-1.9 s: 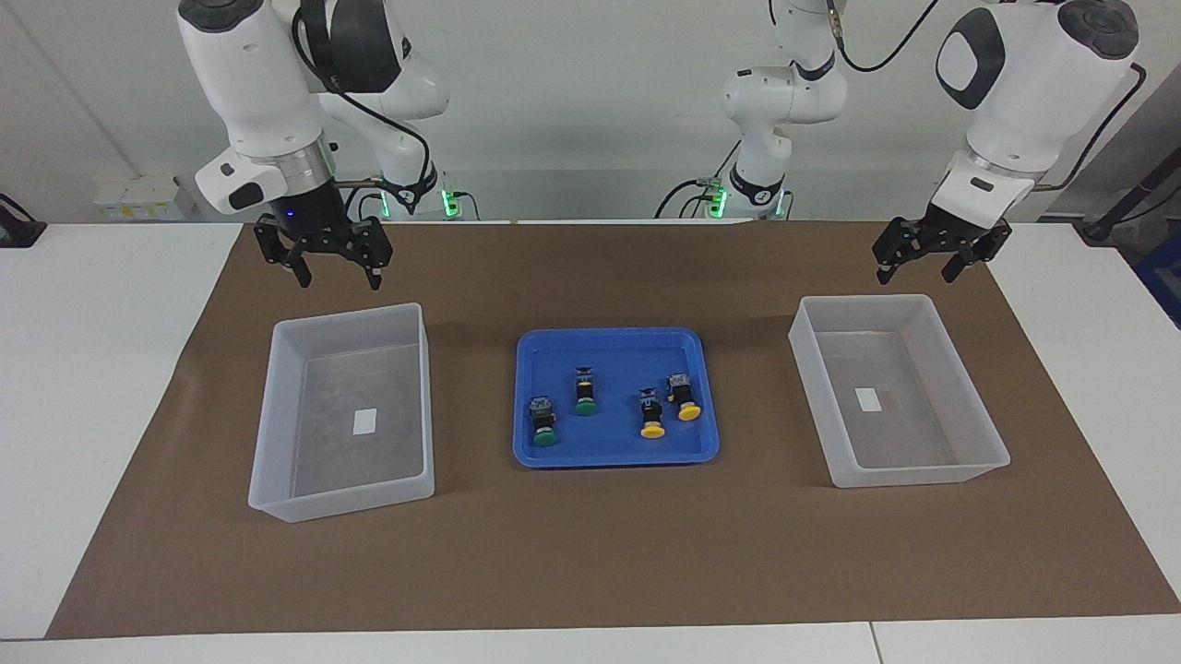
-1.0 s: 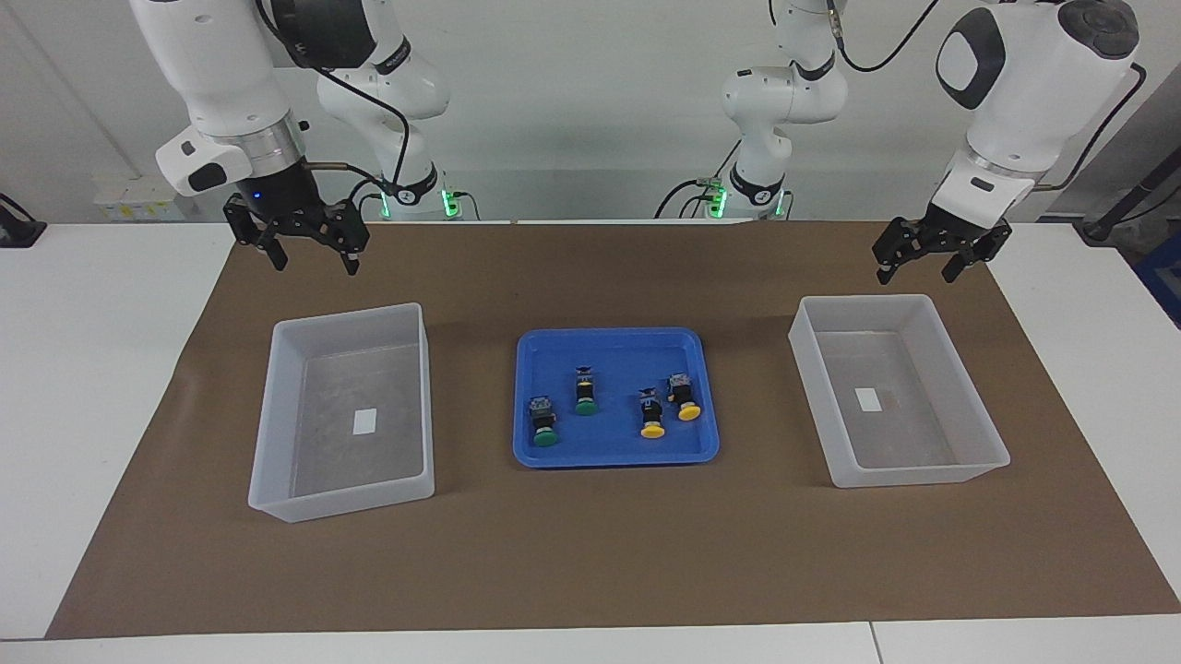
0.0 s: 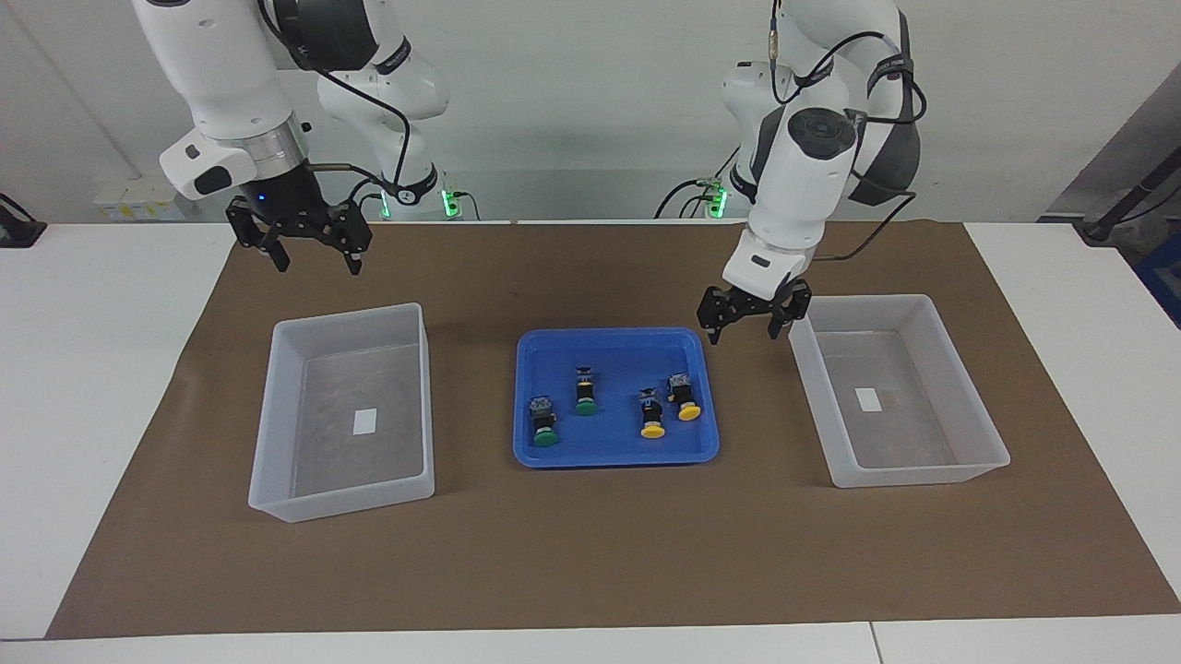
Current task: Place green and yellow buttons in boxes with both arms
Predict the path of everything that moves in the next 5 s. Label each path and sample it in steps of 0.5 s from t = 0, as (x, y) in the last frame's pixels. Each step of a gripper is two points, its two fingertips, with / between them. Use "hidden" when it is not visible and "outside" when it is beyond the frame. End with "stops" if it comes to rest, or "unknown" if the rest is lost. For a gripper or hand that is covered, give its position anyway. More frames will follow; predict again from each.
yellow push button: (683, 397) (683, 397) (683, 397) (683, 397) (683, 397) (681, 397) (680, 398) (699, 402) (750, 410) (830, 414) (883, 414)
robot's left gripper: (717, 339)/(772, 334) (696, 368)/(747, 362) (663, 391)/(711, 385) (659, 395)/(707, 390) (649, 399)/(692, 393) (661, 406)/(689, 402) (668, 407)/(685, 405) (683, 410)/(700, 407) (763, 416)/(781, 412) (849, 420)/(868, 416) (887, 415)/(906, 412)

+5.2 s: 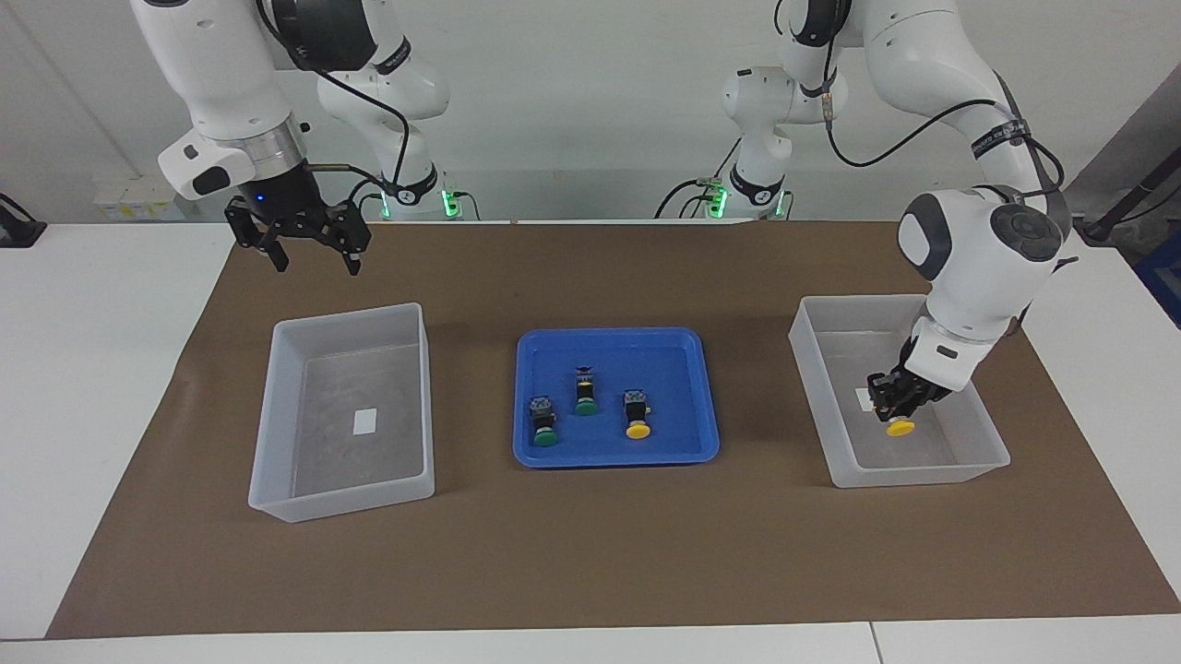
yellow push button: (895, 413) (865, 414) (855, 415) stops
yellow push button: (637, 415) (637, 415) (637, 415) (637, 415) (637, 415) (637, 415) (637, 415) (635, 415) (642, 413) (645, 413) (686, 418)
robot's left gripper: (876, 418)/(895, 415) (850, 417)/(868, 415) (846, 416)/(880, 412) (854, 401)/(893, 398) (751, 390)/(788, 385) (669, 397)/(703, 392) (635, 417)/(667, 414) (630, 429)/(661, 426) (631, 430)/(656, 428) (639, 433)/(658, 430) (690, 444)/(709, 439)
robot's right gripper: (286, 265)/(352, 269) (286, 265)/(352, 269) (286, 265)/(352, 269) (286, 265)/(352, 269) (325, 285)/(392, 284) (446, 348)/(507, 346) (502, 369)/(559, 365) (510, 386)/(564, 378) (517, 415)/(570, 404) (530, 430)/(572, 421) (541, 432)/(561, 428)

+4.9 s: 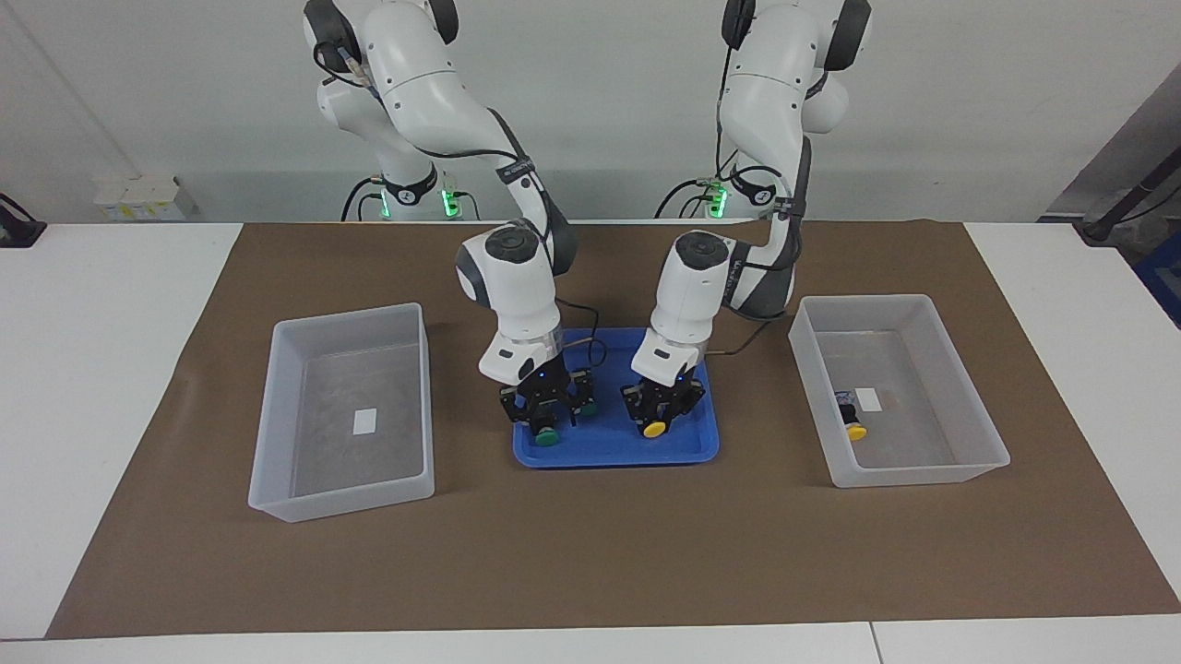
yellow push button: (650, 415) (811, 430) (930, 410) (930, 415) (914, 419) (913, 419) (910, 448) stops
green push button: (544, 421) (530, 402) (438, 395) (379, 397) (348, 438) (354, 446) stops
robot's left gripper: (670, 439)/(690, 435) (806, 449)/(825, 442) (933, 429)/(952, 424) (921, 436)/(941, 432) (909, 436)/(929, 433) (911, 436)/(938, 432) (906, 405)/(945, 403) (893, 358)/(935, 358) (890, 332)/(933, 333) (892, 312)/(955, 313) (890, 325)/(952, 327)
robot's right gripper: (537, 432)/(565, 425) (521, 417)/(540, 414) (414, 404)/(435, 404) (344, 413)/(365, 412) (341, 451)/(360, 450) (350, 459)/(369, 458) (322, 432)/(383, 428) (374, 405)/(436, 399) (482, 381)/(542, 373) (539, 396)/(593, 391) (550, 402)/(601, 397)

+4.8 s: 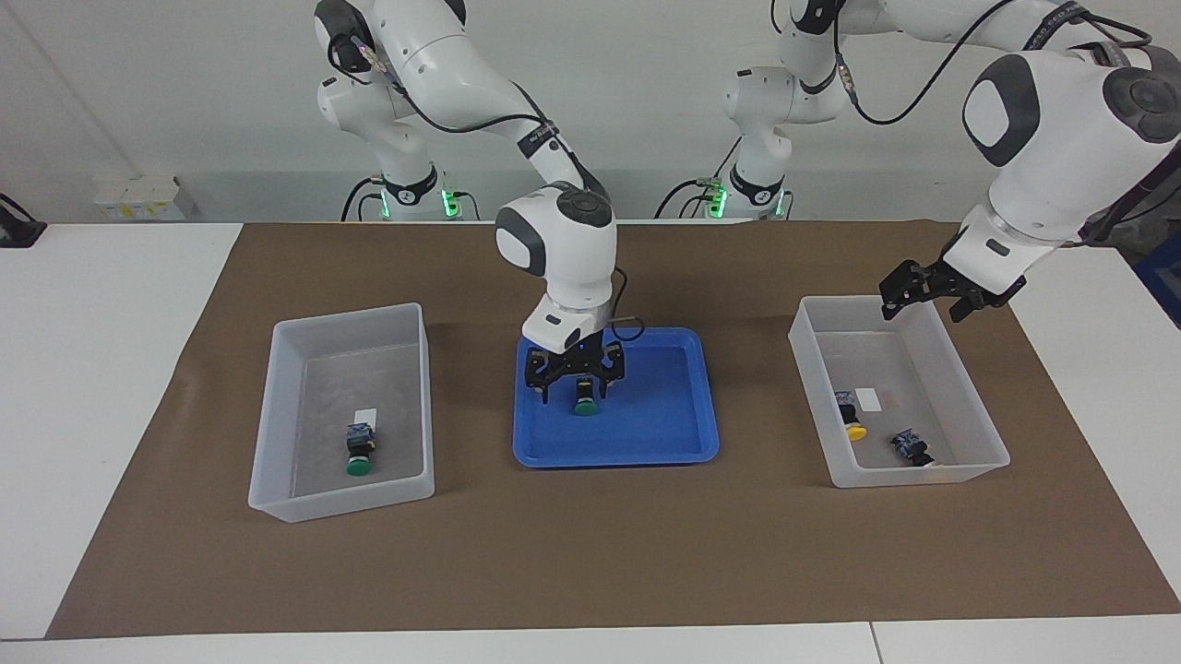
green push button: (585, 391) (585, 391) (579, 390) (518, 380) (441, 386) (363, 406) (333, 433) (336, 451) stops
robot's right gripper: (547, 403)/(599, 398) (556, 395)/(605, 390) (576, 397)/(594, 396) (521, 384)/(540, 385) (431, 388)/(452, 388) (343, 412)/(364, 409) (325, 438)/(345, 434) (320, 456)/(341, 453) (306, 454)/(366, 444) (317, 373)/(379, 374) (310, 310)/(373, 313)

